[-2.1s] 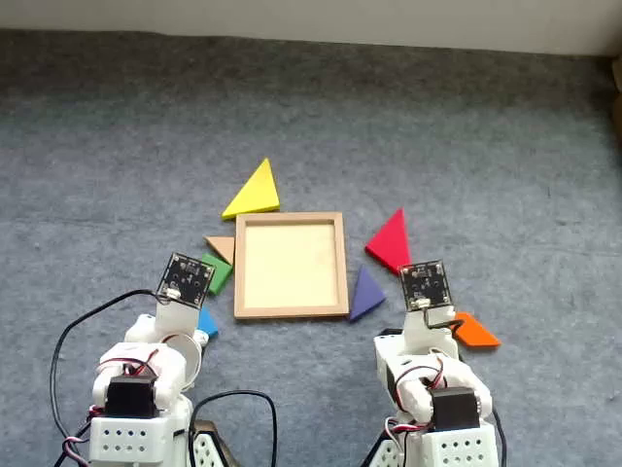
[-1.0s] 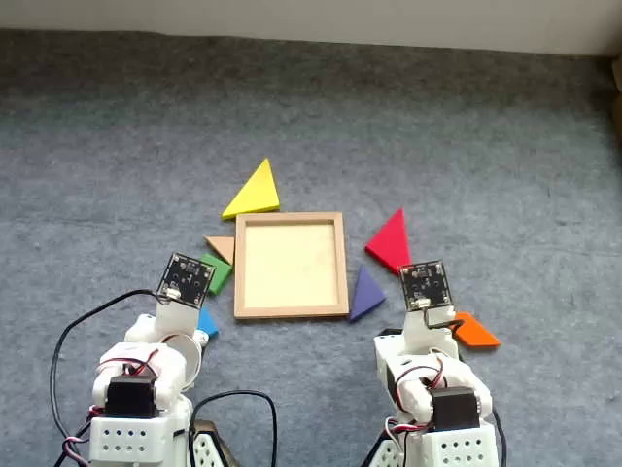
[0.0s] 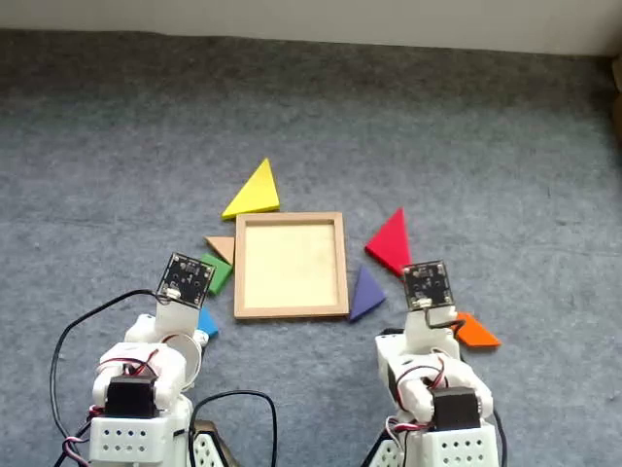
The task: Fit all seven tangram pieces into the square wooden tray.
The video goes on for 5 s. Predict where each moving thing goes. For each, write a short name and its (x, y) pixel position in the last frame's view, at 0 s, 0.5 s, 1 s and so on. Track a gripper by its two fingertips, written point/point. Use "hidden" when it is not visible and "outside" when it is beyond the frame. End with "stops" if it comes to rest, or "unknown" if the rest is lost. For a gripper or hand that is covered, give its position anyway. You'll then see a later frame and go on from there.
red large triangle: (393, 246) (393, 246) (393, 246) (393, 246) (393, 246) (393, 246) (394, 245) (396, 243) (391, 222) (388, 215) (388, 213)
right gripper: (404, 339)/(414, 338) (444, 295)/(454, 298) (441, 256)/(454, 259) (391, 232)/(417, 230) (371, 239)/(411, 235) (363, 247)/(407, 239) (367, 247)/(408, 238) (372, 244)/(408, 237) (376, 213)/(408, 207) (370, 205)/(405, 209) (366, 202)/(403, 212)

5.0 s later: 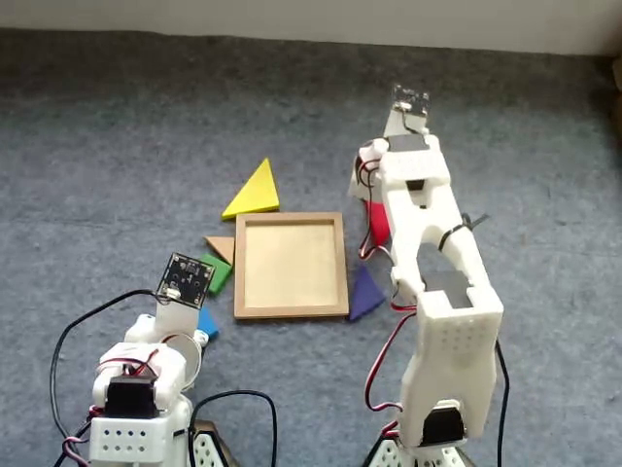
red large triangle: (388, 213) (389, 213) (389, 214) (393, 218) (398, 222) (398, 227) (398, 227) (398, 227) (398, 227) (398, 232) (398, 239)
right gripper: (366, 201)/(403, 211) (367, 203)/(403, 214) (366, 203)/(403, 214) (368, 210)/(409, 218) (368, 214)/(414, 217) (363, 212)/(413, 212) (365, 219)/(413, 220) (366, 222)/(412, 225) (368, 224)/(412, 228) (373, 223)/(413, 230) (372, 230)/(413, 234)

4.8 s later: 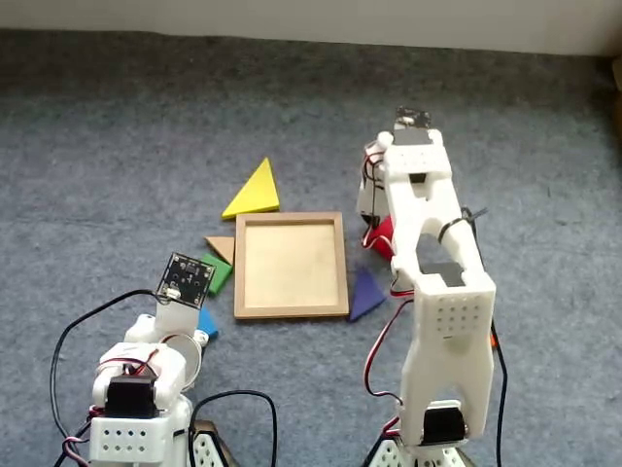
right gripper: (373, 227)/(413, 233) (370, 238)/(413, 237) (366, 245)/(412, 238) (365, 240)/(412, 233) (365, 234)/(413, 230) (368, 241)/(412, 235) (371, 248)/(411, 239) (373, 251)/(411, 239) (376, 255)/(413, 238) stops

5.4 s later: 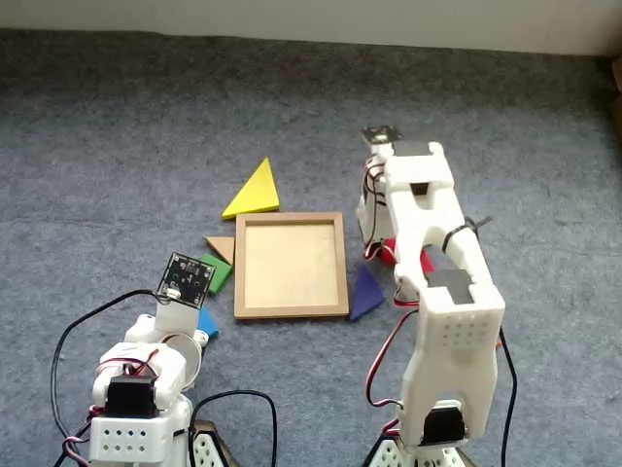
red large triangle: (407, 243) (409, 246) (410, 249) (411, 249) (412, 250) (413, 255) (414, 261) (415, 264) stops
right gripper: (381, 252)/(415, 233) (381, 255)/(417, 234) (381, 257)/(418, 235) (383, 257)/(419, 235) (385, 258)/(421, 236) (387, 263)/(422, 240) (389, 268)/(423, 243) (389, 272)/(423, 246) (385, 277)/(422, 250) (384, 280)/(422, 251) (390, 271)/(425, 246)

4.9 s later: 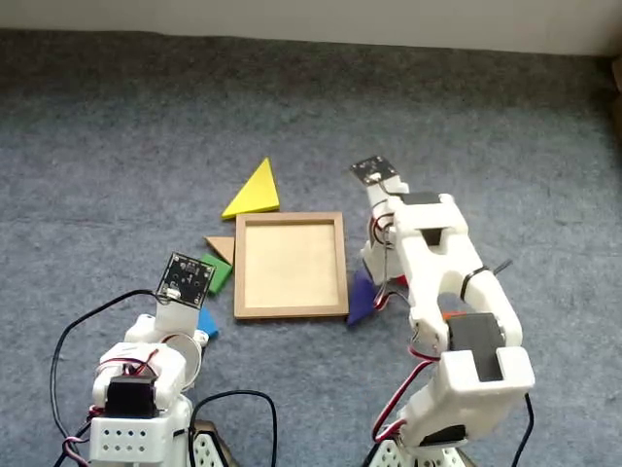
red large triangle: (415, 268) (412, 262) (412, 261) (411, 259) (412, 258) (416, 258) hidden hidden (421, 239) stops
right gripper: (390, 276)/(425, 249) (393, 252)/(429, 232) (382, 266)/(422, 250) (380, 264)/(420, 250) (382, 259)/(421, 249) (393, 247)/(426, 238) (395, 225)/(425, 215) (391, 221)/(425, 211) (395, 235)/(434, 226) (395, 240)/(434, 229) (395, 245)/(434, 232)

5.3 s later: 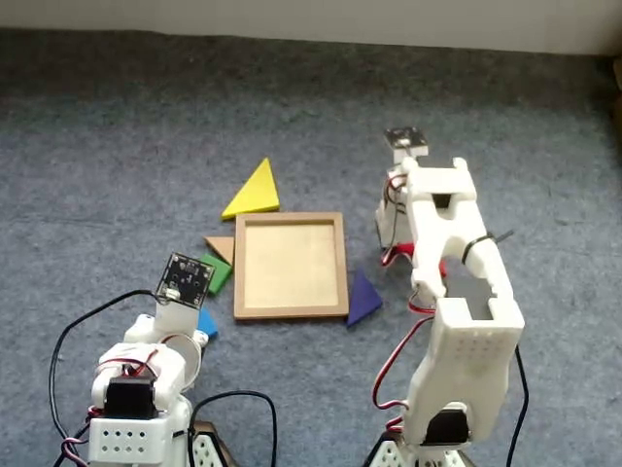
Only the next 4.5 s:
red large triangle: (423, 244) (426, 240) (429, 236) (431, 233) (432, 230) (433, 228) (434, 226) (434, 224) (439, 224) (442, 223)
right gripper: (395, 248)/(434, 233) (394, 242)/(435, 227) (393, 235)/(435, 221) (395, 231)/(437, 217) (401, 229)/(442, 218) (406, 227)/(446, 218) (393, 220)/(439, 207) (380, 214)/(431, 196) (400, 222)/(445, 207) (413, 220)/(452, 207)

